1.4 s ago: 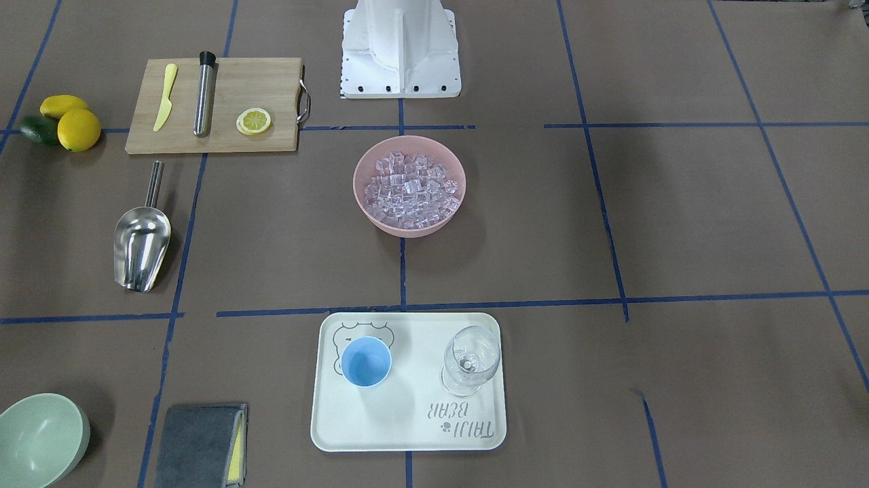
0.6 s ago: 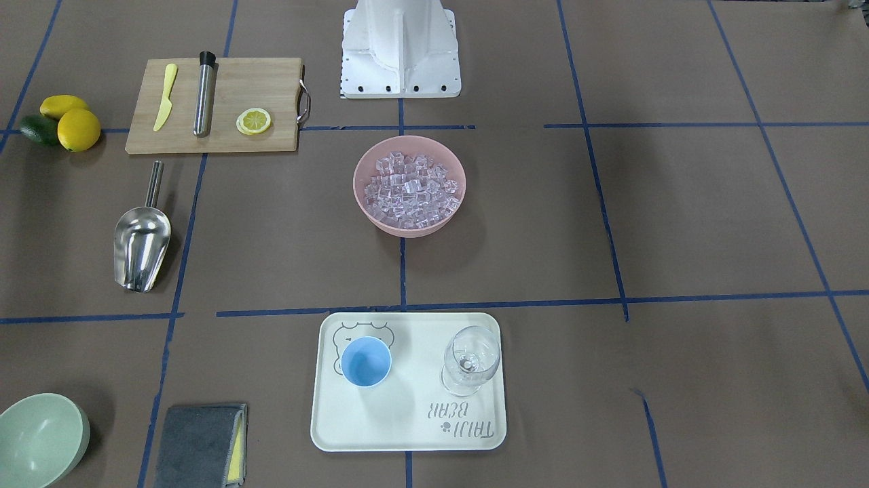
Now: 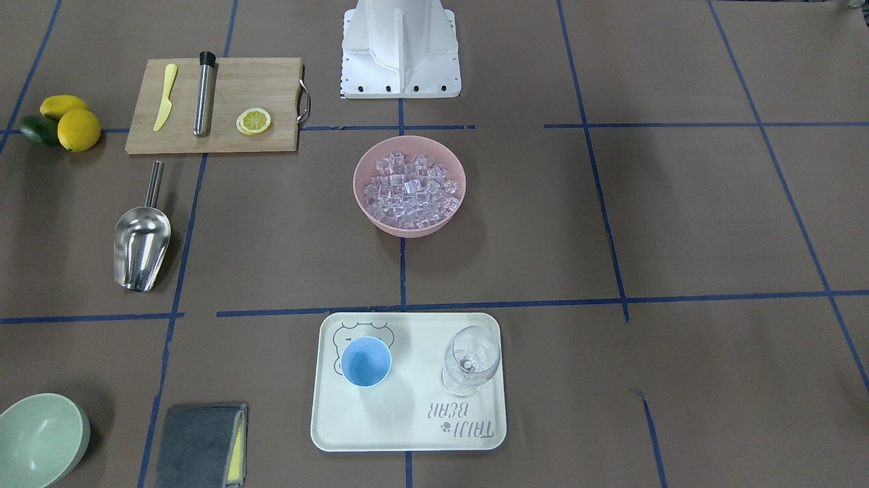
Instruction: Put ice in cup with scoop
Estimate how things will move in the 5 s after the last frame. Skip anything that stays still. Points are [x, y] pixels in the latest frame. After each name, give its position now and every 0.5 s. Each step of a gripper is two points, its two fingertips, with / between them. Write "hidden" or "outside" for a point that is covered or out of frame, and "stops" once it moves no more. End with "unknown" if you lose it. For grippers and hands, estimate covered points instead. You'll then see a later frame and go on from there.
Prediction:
metal ice scoop: [143, 240] [143, 240] [143, 240] [143, 240] [143, 240] [143, 240] [143, 240] [143, 240] [143, 240] [148, 237] [161, 229]
robot's left gripper: outside [857, 211]/[803, 188] [708, 224]/[675, 184] [569, 218]/[556, 174] [508, 210]/[503, 167] [501, 208]/[496, 165] [500, 210]/[496, 167] [499, 209]/[494, 166] stops
robot's right gripper: outside outside outside outside [43, 180]/outside [125, 176]/[78, 184] [168, 177]/[122, 177] [182, 177]/[137, 176] [188, 185]/[145, 184] [183, 192]/[150, 191] [169, 195]/[159, 194]

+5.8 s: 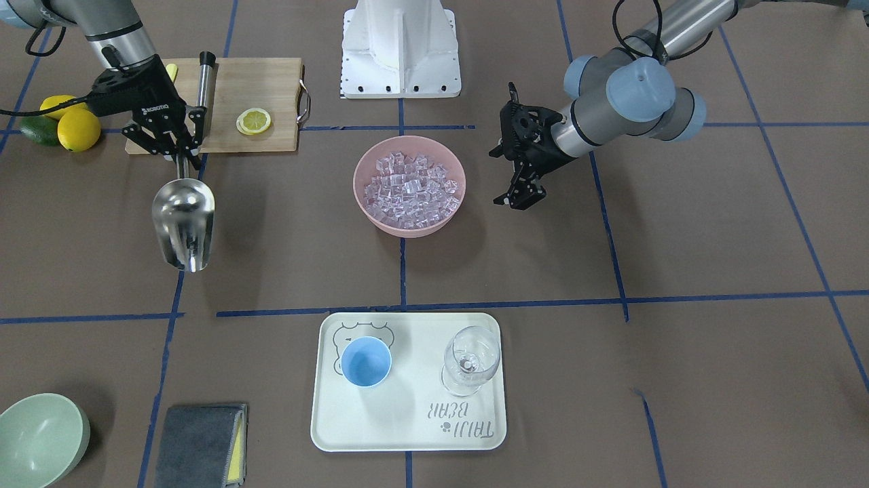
metal ice scoop: [183, 216] [246, 204] [308, 192] [339, 184] [342, 177] [350, 165] [359, 154] [364, 152] [365, 156] [368, 155] [372, 159]
robot's right gripper: [196, 169]/[185, 172] [256, 163]/[245, 168] [298, 150]/[287, 156] [310, 138]/[300, 145] [309, 127]/[298, 133] [309, 109]/[300, 116] [317, 107]/[310, 115] [322, 99]/[316, 107] [332, 110]/[325, 118] [329, 112]/[324, 121] [332, 117]/[328, 126]

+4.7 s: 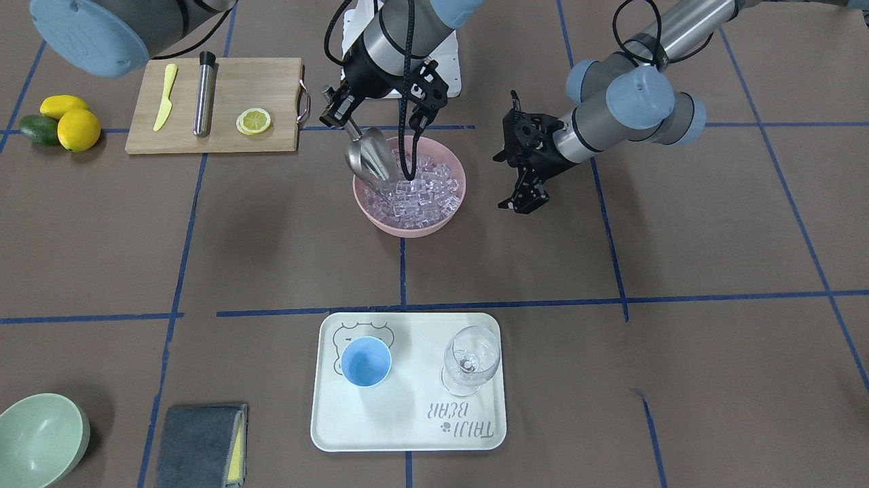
metal ice scoop: [369, 155] [375, 162] [380, 170] [385, 177] [379, 179] [379, 182] [380, 185] [380, 178] [379, 165] [366, 197] [347, 250]
robot's right gripper: [331, 113]/[326, 121] [336, 124]/[332, 133] [337, 137]/[333, 146] [332, 147]/[329, 156] [324, 158]/[320, 167] [320, 164]/[316, 172] [321, 165]/[317, 174] [323, 161]/[319, 170] [315, 147]/[311, 156] [303, 148]/[297, 157] [298, 182]/[288, 189]

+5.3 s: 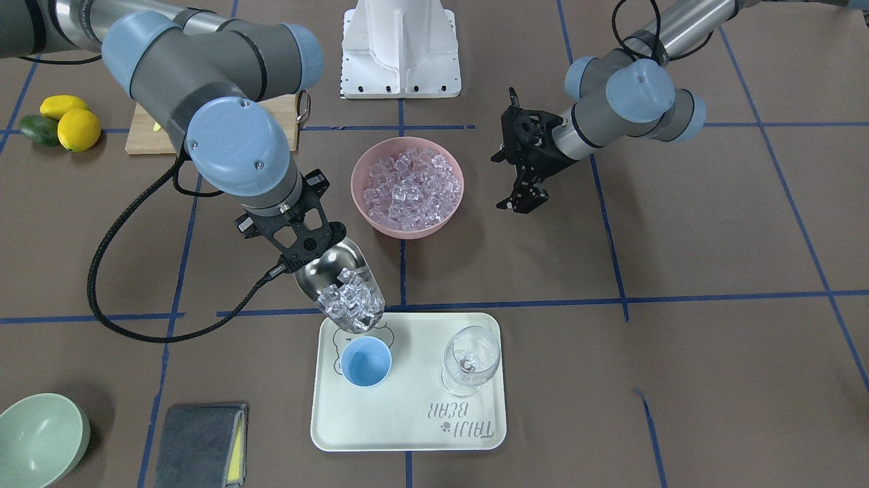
metal ice scoop: [337, 279] [338, 303] [340, 327] [339, 336] [337, 332] [332, 325] [328, 323] [326, 323] [324, 320] [321, 317] [300, 309]
robot's right gripper: [300, 210]/[289, 217] [302, 239]/[291, 245] [300, 250]/[289, 256] [295, 254]/[284, 260] [285, 248]/[274, 256] [275, 240]/[264, 248] [271, 239]/[260, 247] [268, 240]/[257, 248] [263, 239]/[252, 248] [255, 237]/[244, 246] [259, 232]/[248, 239]

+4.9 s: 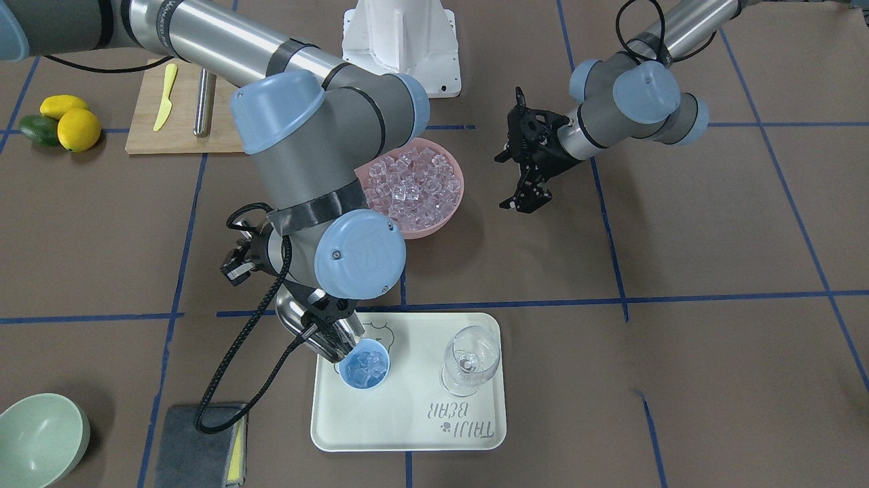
metal ice scoop: [319, 314] [251, 297] [183, 279] [147, 264] [142, 253] [137, 242] [140, 237] stops
robot's left gripper: [502, 205]/[497, 163] [507, 214]/[499, 172] [542, 237]/[527, 193] [604, 262]/[580, 218] [676, 278]/[640, 236] [750, 277]/[702, 241] [764, 271]/[715, 238] [765, 269]/[716, 236] [766, 268]/[717, 235] [790, 251]/[740, 223] outside/[861, 197]
robot's right gripper: [260, 233]/[249, 242] [239, 228]/[226, 233] [188, 209]/[175, 211] [149, 190]/[136, 191] [145, 189]/[133, 190] [159, 184]/[148, 185] [162, 179]/[151, 180] [165, 179]/[154, 179] [176, 179]/[148, 180] [174, 172]/[124, 174] [87, 194]/[31, 193]

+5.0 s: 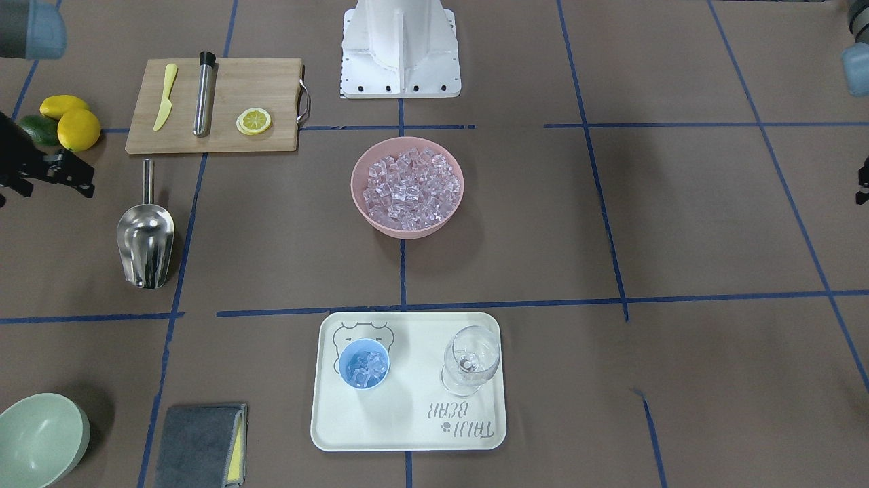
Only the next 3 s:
robot's left gripper: outside/[861, 197] outside outside/[868, 176] outside outside outside outside
robot's right gripper: [88, 193]/[32, 193] outside outside outside outside outside outside

